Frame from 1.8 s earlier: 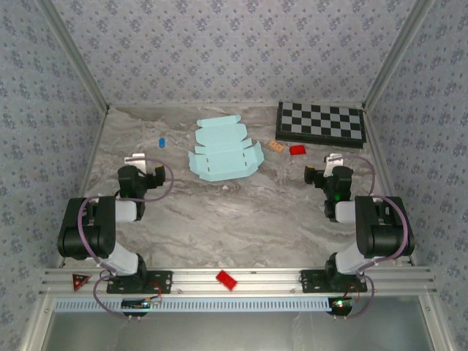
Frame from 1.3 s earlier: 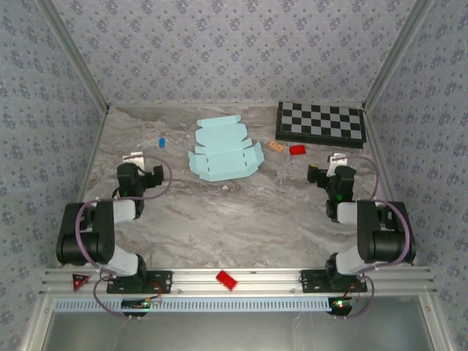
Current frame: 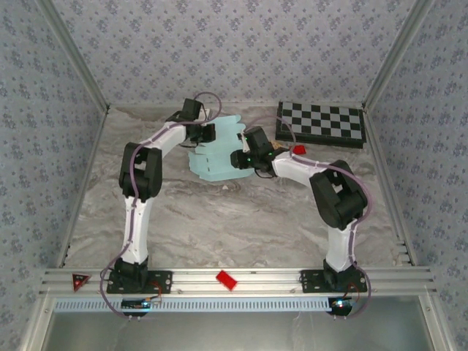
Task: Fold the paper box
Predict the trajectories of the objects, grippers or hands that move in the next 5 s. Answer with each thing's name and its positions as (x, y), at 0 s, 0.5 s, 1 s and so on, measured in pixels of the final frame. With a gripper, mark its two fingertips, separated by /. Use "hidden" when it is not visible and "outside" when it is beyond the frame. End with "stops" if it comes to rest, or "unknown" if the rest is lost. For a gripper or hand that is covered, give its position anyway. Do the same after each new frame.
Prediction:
light blue paper box: (224, 150) (223, 153) (217, 169) (219, 179) (219, 179) (219, 179) (217, 182) (218, 183) stops
robot's left gripper: (213, 137)/(213, 137) (212, 149)/(212, 149) (207, 173)/(207, 173) (215, 191)/(215, 191) (201, 167)/(205, 166) (196, 180)/(196, 180) (201, 198)/(203, 198) (214, 200)/(216, 200) (220, 185)/(225, 184) (212, 157)/(220, 156) (208, 147)/(217, 145)
robot's right gripper: (234, 159)/(241, 158) (235, 169)/(237, 169) (242, 173)/(244, 173) (241, 169)/(243, 169) (243, 164)/(246, 164) (244, 186)/(246, 186) (240, 176)/(242, 176) (234, 168)/(235, 168) (235, 158)/(237, 158) (242, 176)/(244, 176) (247, 180)/(248, 180)

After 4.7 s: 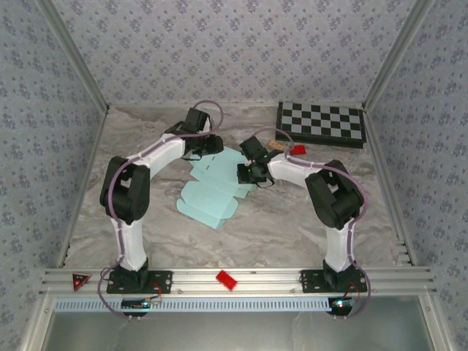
light blue paper box: (218, 183) (223, 183) (224, 182) (225, 181) (225, 180) (226, 177) (227, 177) stops
robot's left gripper: (211, 149)/(219, 147) (208, 149)/(217, 147) (201, 149)/(211, 148) (208, 146)/(216, 145) (214, 145)/(220, 144) (221, 145)/(227, 145) (222, 151)/(228, 151) (206, 154)/(214, 154) (195, 164)/(205, 163) (200, 167)/(209, 166) (205, 168)/(211, 167)
robot's right gripper: (242, 178)/(244, 178) (248, 177)/(250, 177) (250, 175)/(252, 175) (251, 175)/(252, 175) (251, 176)/(253, 176) (251, 175)/(252, 175) (252, 175)/(253, 175) (256, 174)/(257, 173) (251, 168)/(252, 167) (247, 168)/(248, 168) (247, 171)/(248, 171)

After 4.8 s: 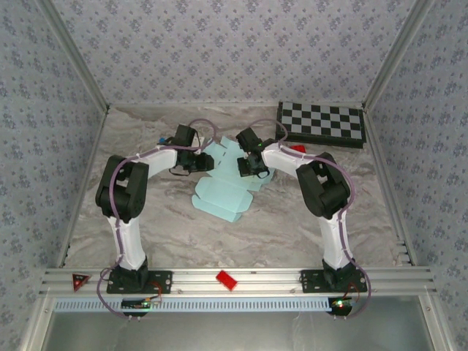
robot's left gripper: (205, 167)/(211, 167) (203, 173)/(207, 172) (209, 175)/(215, 175) (213, 178)/(220, 177) (204, 167)/(211, 167) (217, 183)/(217, 183) (219, 187)/(219, 187) (222, 188)/(222, 188) stops
robot's right gripper: (248, 171)/(249, 171) (244, 172)/(245, 172) (243, 173)/(244, 172) (243, 173)/(243, 173) (246, 176)/(246, 176) (247, 173)/(250, 173) (251, 151)/(259, 150) (251, 152)/(261, 148) (250, 150)/(260, 145) (249, 155)/(258, 151) (251, 158)/(256, 156)

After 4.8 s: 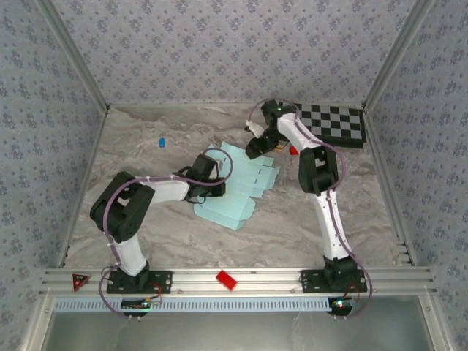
robot's left gripper: (222, 189)/(223, 189) (223, 189)/(223, 189) (213, 189)/(221, 189) (200, 200)/(207, 199) (204, 201)/(205, 201) (207, 200)/(207, 200) (209, 200)/(209, 200) (210, 199)/(210, 199) (199, 188)/(209, 185) (168, 177)/(180, 171) (173, 169)/(186, 165)
robot's right gripper: (250, 158)/(257, 154) (253, 157)/(255, 156) (254, 152)/(254, 152) (251, 147)/(251, 147) (246, 148)/(246, 148) (242, 152)/(242, 152) (240, 155)/(240, 155) stops

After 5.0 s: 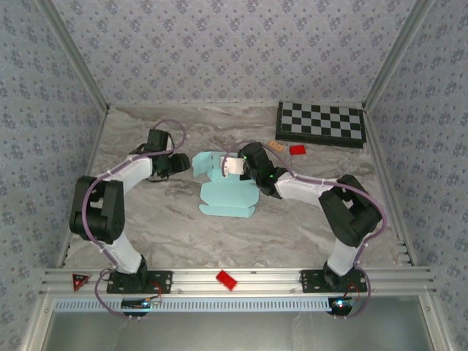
robot's left gripper: (173, 170)/(185, 165) (181, 165)/(192, 162) (186, 166)/(196, 164) (190, 169)/(200, 167) (195, 172)/(204, 171) (199, 170)/(208, 171) (204, 167)/(212, 169) (206, 165)/(213, 166) (208, 163)/(214, 165) (209, 162)/(214, 163) (210, 161)/(211, 161)

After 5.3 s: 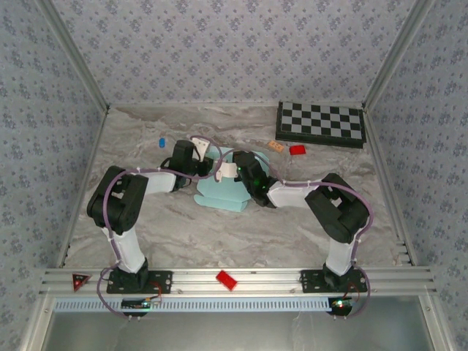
robot's left gripper: (210, 161)/(211, 161) (209, 162)/(210, 162) (199, 164)/(200, 164) (194, 175)/(195, 175) stops
robot's right gripper: (236, 154)/(236, 154) (235, 160)/(237, 144) (237, 149)/(248, 132) (244, 145)/(258, 136) (244, 152)/(247, 150) (241, 156)/(242, 156) (234, 160)/(235, 160) (235, 157)/(236, 156) (250, 162)/(250, 161) (253, 165)/(254, 165) (246, 164)/(247, 164)

